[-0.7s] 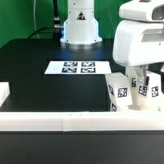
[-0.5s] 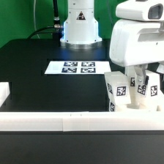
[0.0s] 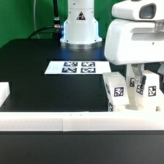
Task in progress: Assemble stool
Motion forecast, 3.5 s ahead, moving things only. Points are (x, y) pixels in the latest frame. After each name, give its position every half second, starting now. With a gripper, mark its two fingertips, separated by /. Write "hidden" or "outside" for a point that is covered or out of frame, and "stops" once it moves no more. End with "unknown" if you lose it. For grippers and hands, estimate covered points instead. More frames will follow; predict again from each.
white stool leg with markers: (148, 90) (150, 91) (152, 91) (153, 91) (155, 92) (153, 91) stops
white stool seat with legs: (128, 98) (130, 98) (130, 99) (131, 99) (131, 98) (130, 95) (130, 96) (130, 97)
gripper: (144, 83)/(156, 81) (144, 82)/(161, 83) (147, 81)/(163, 85) (148, 81)/(162, 86) (152, 81)/(158, 85) (155, 82)/(154, 85) (160, 81)/(154, 83) (159, 64)/(149, 66)

